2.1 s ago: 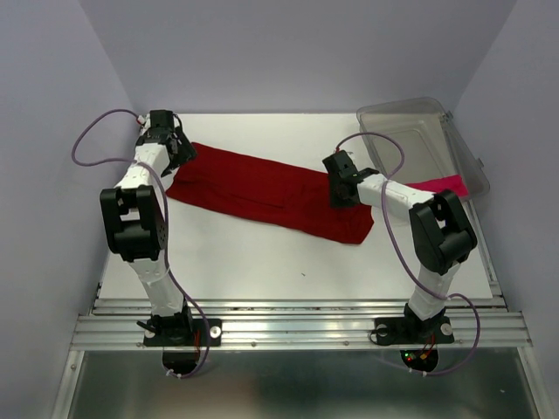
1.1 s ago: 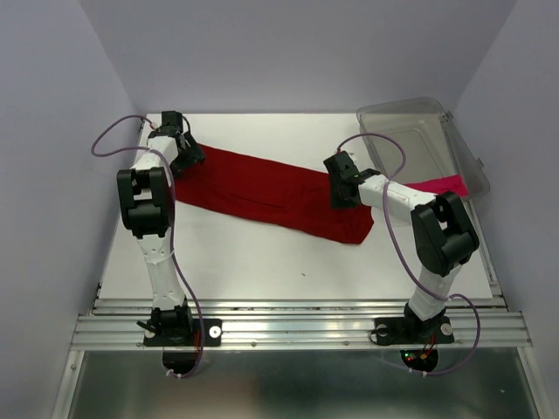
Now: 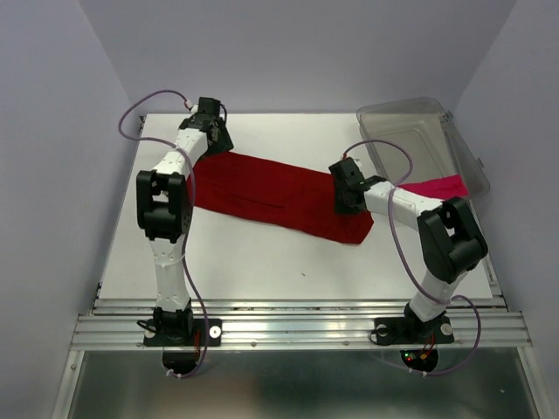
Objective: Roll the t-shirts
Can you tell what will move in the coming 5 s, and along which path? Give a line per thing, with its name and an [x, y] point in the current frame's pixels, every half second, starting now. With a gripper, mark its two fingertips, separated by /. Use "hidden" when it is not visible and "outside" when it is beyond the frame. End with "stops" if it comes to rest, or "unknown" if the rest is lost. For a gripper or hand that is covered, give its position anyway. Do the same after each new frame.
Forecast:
dark red t-shirt: [271, 193] [264, 198] [252, 207] [251, 209] [252, 209] [252, 209] [252, 209] [261, 204] [280, 192] [288, 192] [295, 202]
robot's left gripper: [206, 158]/[226, 151] [216, 179]/[235, 172] [216, 227]/[237, 219] [234, 179]/[257, 172] [270, 180]/[289, 173] [277, 181]/[295, 174] [273, 180]/[290, 172] [254, 168]/[270, 158] [244, 183]/[260, 174] [253, 203]/[270, 195] [260, 220]/[278, 213]
robot's right gripper: [339, 211]/[345, 211] [336, 205]/[341, 205] [312, 162]/[318, 161] [309, 152]/[316, 151] [312, 179]/[318, 179] [314, 173]/[320, 173] [296, 197]/[300, 197] [309, 190]/[313, 190] [322, 165]/[328, 164] [322, 168]/[328, 168] [322, 173]/[327, 173]

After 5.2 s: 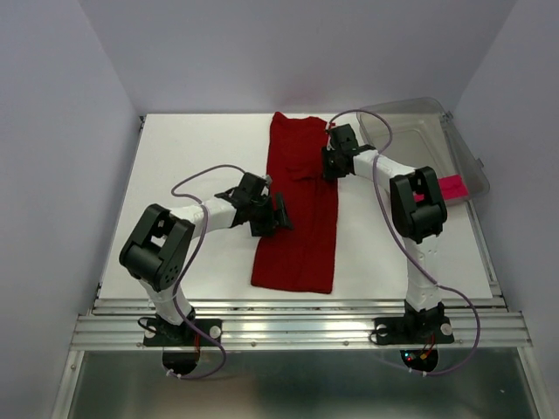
dark red t-shirt: [299, 206] [300, 204] [299, 196] [298, 192] [298, 189] [294, 186] [289, 182] [289, 182] [289, 182] [289, 182] [290, 189]
robot's left gripper: [274, 234]/[292, 228] [278, 208]/[297, 203] [264, 185]/[282, 178] [259, 176]/[278, 170] [271, 201]/[291, 197] [268, 210]/[287, 206] [262, 191]/[281, 186] [247, 196]/[268, 191] [244, 244]/[260, 237] [253, 241]/[261, 236] [262, 249]/[262, 249]
robot's right gripper: [322, 178]/[327, 177] [322, 178]/[328, 178] [313, 159]/[319, 159] [308, 153]/[315, 153] [323, 168]/[331, 169] [320, 220]/[325, 220] [310, 211]/[317, 212] [321, 214]/[330, 215] [327, 247]/[340, 251] [322, 248]/[331, 253] [327, 252]/[327, 252]

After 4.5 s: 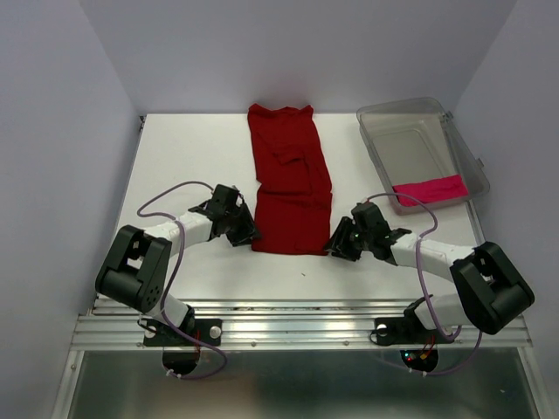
dark red t-shirt: [289, 182] [290, 189] [290, 194] [291, 195] [291, 194] [291, 195] [291, 196] [291, 196] [291, 196] [291, 193] [290, 189]
robot's left gripper: [253, 241]/[261, 236] [262, 249]/[262, 249] [265, 267]/[265, 267] [266, 264]/[266, 264] [268, 260]/[268, 260] [265, 263]/[272, 258] [261, 278]/[271, 272] [264, 275]/[267, 272] [268, 272]/[268, 272] [270, 261]/[270, 261] [267, 253]/[267, 253]
robot's right gripper: [322, 248]/[331, 253] [327, 252]/[327, 252] [332, 264]/[332, 264] [337, 262]/[337, 262] [336, 252]/[336, 252] [336, 252]/[336, 252] [337, 256]/[337, 256] [337, 257]/[337, 257] [339, 257]/[339, 257] [340, 252]/[340, 252] [338, 246]/[338, 246]

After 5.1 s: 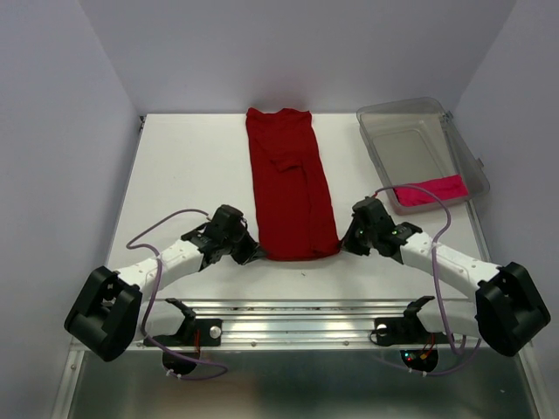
robot's left gripper: [266, 253]/[266, 253] [263, 248]/[263, 248] [261, 242]/[261, 242] [257, 234]/[263, 228] [248, 220]/[255, 215] [245, 227]/[256, 221] [253, 242]/[263, 237] [270, 242]/[277, 239] [267, 245]/[274, 241] [262, 245]/[269, 242] [251, 239]/[261, 234]
robot's right gripper: [338, 246]/[338, 246] [338, 241]/[338, 241] [336, 237]/[336, 237] [331, 220]/[345, 226] [329, 247]/[330, 247] [307, 247]/[308, 247] [307, 230]/[307, 230] [318, 227]/[319, 227] [329, 232]/[329, 232] [333, 236]/[333, 236] [333, 228]/[339, 229]

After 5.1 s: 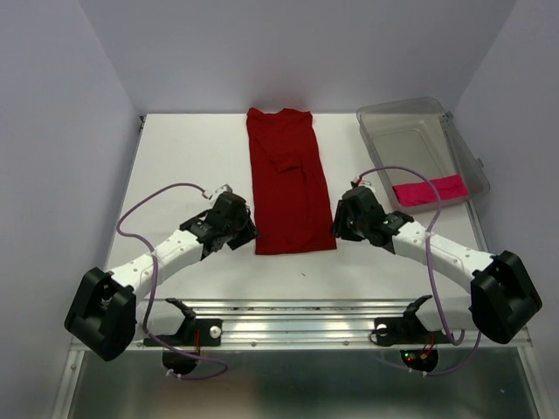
dark red t-shirt: [289, 184] [289, 184] [289, 184] [289, 184] [289, 184] [289, 183] [288, 181] [288, 177] stops
robot's left gripper: [249, 239]/[259, 233] [239, 253]/[253, 245] [248, 257]/[259, 250] [254, 254]/[261, 250] [258, 252]/[258, 252] [258, 249]/[258, 249] [257, 242]/[257, 242] [256, 229]/[256, 229] [255, 219]/[255, 219] [257, 215]/[257, 215] [246, 206]/[254, 202]
robot's right gripper: [331, 230]/[341, 232] [330, 248]/[343, 251] [331, 248]/[341, 251] [330, 244]/[336, 246] [334, 247]/[334, 247] [335, 244]/[335, 244] [336, 240]/[336, 240] [335, 231]/[335, 231] [332, 216]/[332, 216] [329, 208]/[332, 209] [324, 204]/[331, 206]

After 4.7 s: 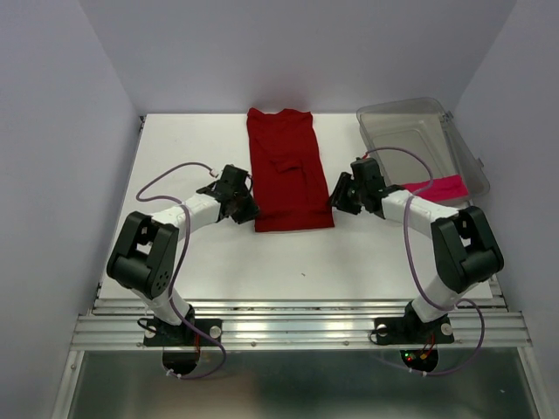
dark red t-shirt: [287, 173] [287, 173] [287, 173] [287, 173] [287, 173] [287, 173] [289, 174] [293, 186] stops
robot's left gripper: [253, 216]/[259, 213] [255, 203]/[262, 200] [272, 217]/[277, 215] [273, 208]/[278, 207] [278, 210]/[281, 209] [270, 205]/[274, 203] [261, 219]/[265, 218] [257, 237]/[261, 236] [242, 249]/[260, 243] [249, 251]/[258, 247] [254, 248]/[254, 248]
robot's right gripper: [326, 203]/[336, 207] [320, 209]/[321, 210] [318, 206]/[318, 207] [320, 204]/[321, 204] [307, 212]/[308, 212] [318, 202]/[320, 202] [324, 212]/[325, 213] [332, 237]/[334, 237] [333, 242]/[348, 246] [331, 249]/[342, 252] [334, 250]/[335, 251]

